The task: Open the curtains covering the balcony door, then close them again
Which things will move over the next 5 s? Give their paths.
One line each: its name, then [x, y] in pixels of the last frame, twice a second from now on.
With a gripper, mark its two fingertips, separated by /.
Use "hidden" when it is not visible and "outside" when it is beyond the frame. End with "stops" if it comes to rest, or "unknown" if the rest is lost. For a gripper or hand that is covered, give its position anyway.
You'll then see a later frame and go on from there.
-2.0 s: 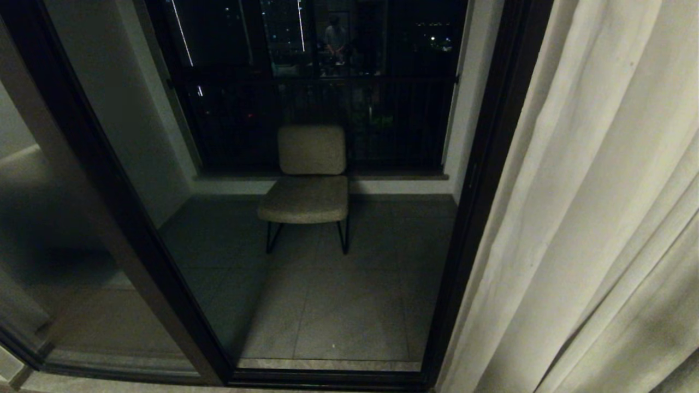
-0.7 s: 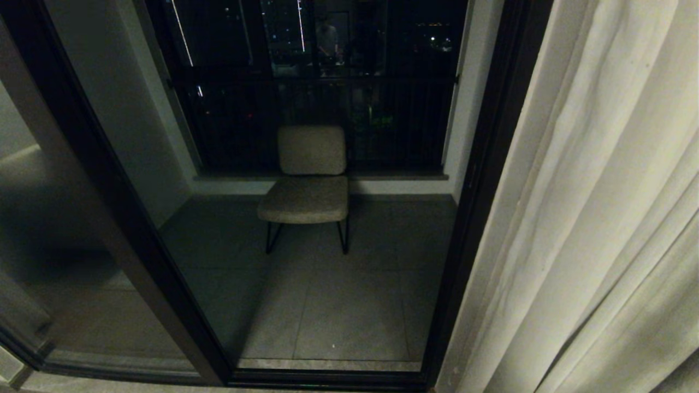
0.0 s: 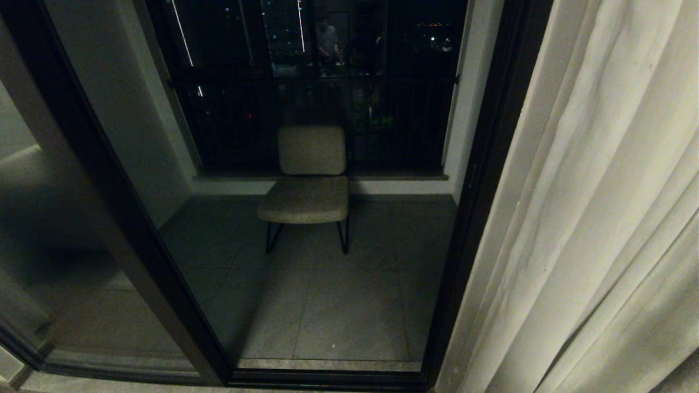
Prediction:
robot's right gripper: outside outside outside outside outside outside outside outside [655, 59]/outside [617, 46]/[679, 40] [599, 32]/[663, 27]

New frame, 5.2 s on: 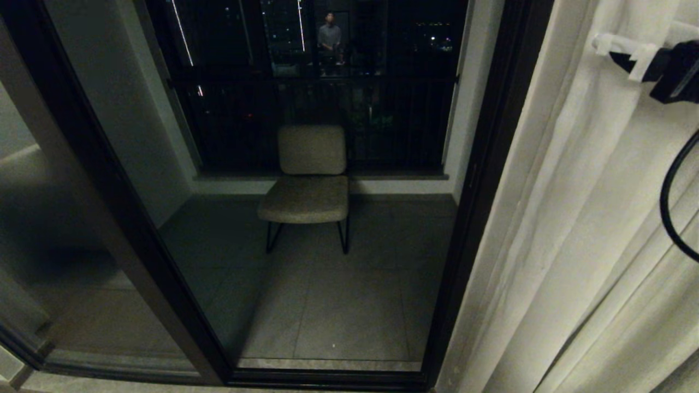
robot's right gripper: [599, 29]/[665, 24] [594, 19]/[661, 15] [583, 27]/[648, 22] [582, 26]/[638, 21] [605, 25]/[612, 25] [611, 22]/[612, 22] [621, 18]/[623, 18] [620, 26]/[622, 26] [622, 30]/[624, 30] [620, 33]/[622, 33] [617, 39]/[619, 38]

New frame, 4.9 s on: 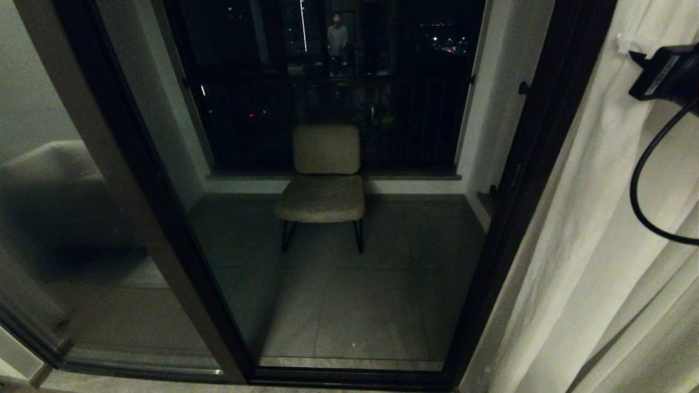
white curtain: [619, 221] [619, 222] [618, 224] [615, 223] [611, 222] [609, 223] stops
robot's right gripper: [618, 37]/[620, 37] [617, 39]/[619, 39] [615, 35]/[616, 35] [611, 36]/[612, 36] [608, 34]/[610, 34] [606, 35]/[608, 34] [608, 17]/[610, 17] [603, 9]/[604, 9] [598, 9]/[600, 8] stops

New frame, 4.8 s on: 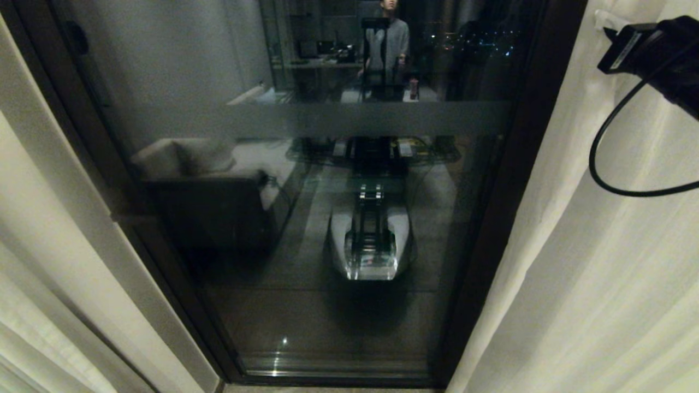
white curtain: [605, 219] [605, 219] [605, 219] [603, 220] [599, 221] [596, 215] [588, 210] [594, 219] [602, 223] [607, 224] [615, 228]
robot's right gripper: [596, 11]/[598, 11] [597, 10]/[599, 10] [599, 8]/[601, 8] [602, 5]/[604, 5] [606, 2]/[608, 2] outside outside [581, 11]/[583, 11] [602, 31]/[604, 31] [603, 49]/[605, 49] [588, 61]/[619, 57]

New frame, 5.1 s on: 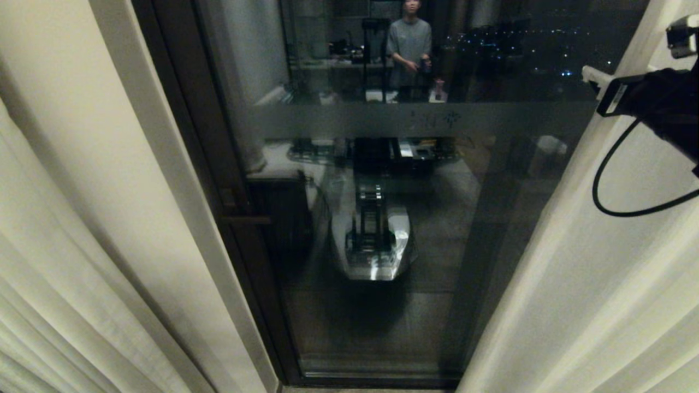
white curtain: [616, 229] [619, 247] [635, 260] [642, 271] [643, 274] [641, 269] stops
robot's right gripper: [588, 62]/[623, 57] [620, 54]/[682, 46] [689, 102]/outside outside outside outside outside outside outside stops

